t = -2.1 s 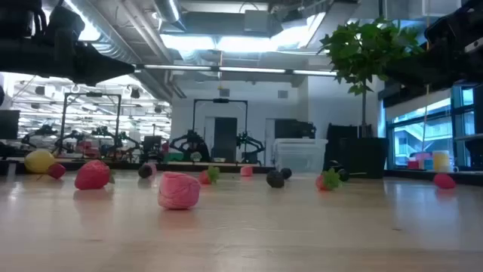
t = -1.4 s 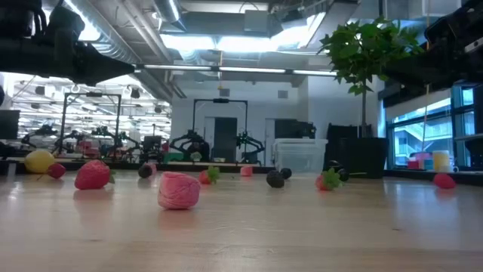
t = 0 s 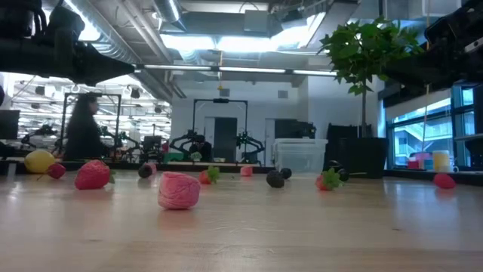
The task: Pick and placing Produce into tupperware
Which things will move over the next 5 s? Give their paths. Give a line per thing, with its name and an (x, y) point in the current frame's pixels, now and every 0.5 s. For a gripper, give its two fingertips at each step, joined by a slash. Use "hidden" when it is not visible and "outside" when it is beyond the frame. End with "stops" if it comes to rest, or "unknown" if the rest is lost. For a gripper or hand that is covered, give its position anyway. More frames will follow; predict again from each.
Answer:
robot's left gripper: (134, 71)/(134, 71) (134, 71)/(134, 71) (134, 71)/(134, 71) (134, 71)/(134, 71) (134, 71)/(134, 71) (134, 71)/(134, 71) (134, 71)/(134, 71) (134, 70)/(133, 67) (135, 64)/(133, 61) (135, 59)/(133, 55) (135, 60)/(133, 56)
robot's right gripper: (386, 67)/(381, 71) (386, 67)/(381, 71) (386, 67)/(381, 71) (386, 67)/(381, 71) (385, 65)/(381, 69) (386, 67)/(381, 71) (389, 63)/(378, 75) (388, 51)/(374, 66) (363, 79)/(365, 91) (349, 92)/(355, 101) (331, 127)/(342, 131)

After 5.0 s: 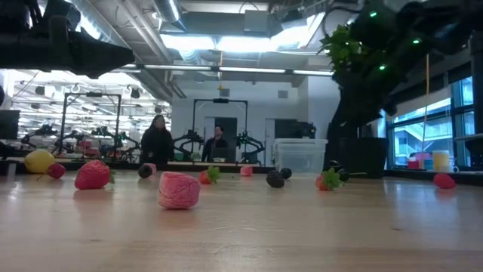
dark cherry with stem: (343, 175) (343, 175) (343, 175) (337, 169) (308, 140) (279, 110) (288, 137) (294, 157) (295, 166) stops
robot's right gripper: (331, 127)/(342, 131) (338, 158)/(347, 157) (338, 181)/(347, 178) (340, 184)/(344, 182) (306, 149)/(310, 151) (277, 116)/(281, 116) (290, 156)/(294, 155) (291, 163)/(296, 162) (290, 162)/(299, 160) (291, 107)/(298, 109) (364, 115)/(371, 114)

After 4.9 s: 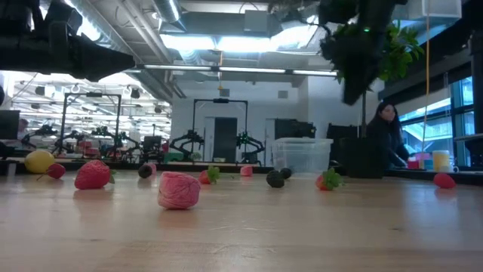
pinkish-red berry: (445, 181) (445, 181) (445, 181) (444, 181) (401, 161) (324, 110) (298, 97) (294, 142) (298, 153) (303, 167) (305, 170)
robot's right gripper: (347, 104)/(353, 107) (425, 163)/(440, 157) (427, 178)/(447, 175) (436, 191)/(455, 190) (428, 188)/(435, 188) (298, 92)/(302, 96) (295, 101)/(299, 102) (296, 150)/(301, 150) (296, 155)/(302, 154) (295, 154)/(302, 154) (292, 142)/(299, 142)

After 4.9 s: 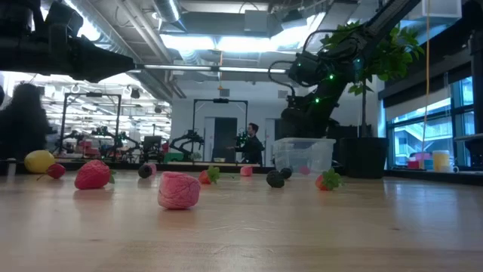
robot's right gripper: (294, 149)/(300, 149) (279, 100)/(283, 105) (311, 109)/(306, 116) (330, 142)/(321, 147) (324, 138)/(316, 144) (322, 141)/(315, 146) (323, 142)/(315, 146) (325, 142)/(316, 148) (320, 139)/(313, 146) (311, 131)/(305, 140) (310, 127)/(301, 140)

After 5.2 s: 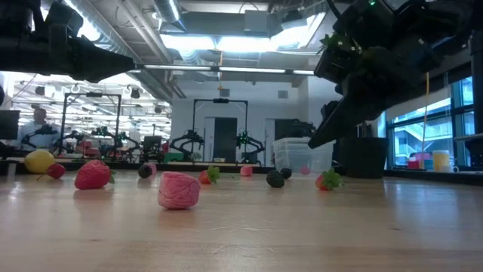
strawberry with green leaves: (328, 181) (328, 181) (326, 181) (325, 180) (306, 134) (295, 113) (298, 130) (301, 147) (300, 156) (304, 164) (307, 169)
robot's right gripper: (323, 136)/(310, 147) (330, 181)/(317, 182) (326, 189)/(319, 188) (323, 189)/(320, 188) (298, 136)/(297, 138) (289, 90)/(292, 91) (301, 113)/(304, 114) (300, 150)/(303, 150) (299, 162)/(303, 162) (298, 162)/(304, 162) (295, 155)/(300, 154)

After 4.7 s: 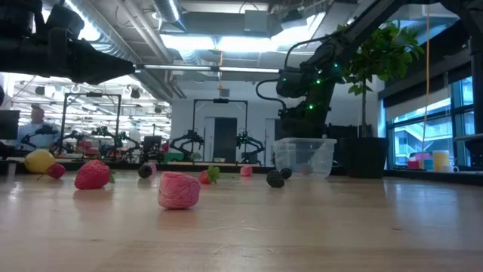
robot's right gripper: (298, 162)/(304, 162) (288, 140)/(293, 140) (280, 105)/(282, 105) (289, 119)/(282, 119) (283, 137)/(275, 132) (276, 137)/(268, 132) (280, 158)/(271, 153) (282, 162)/(274, 157) (283, 163)/(275, 157) (287, 165)/(273, 156) (287, 164)/(273, 154)

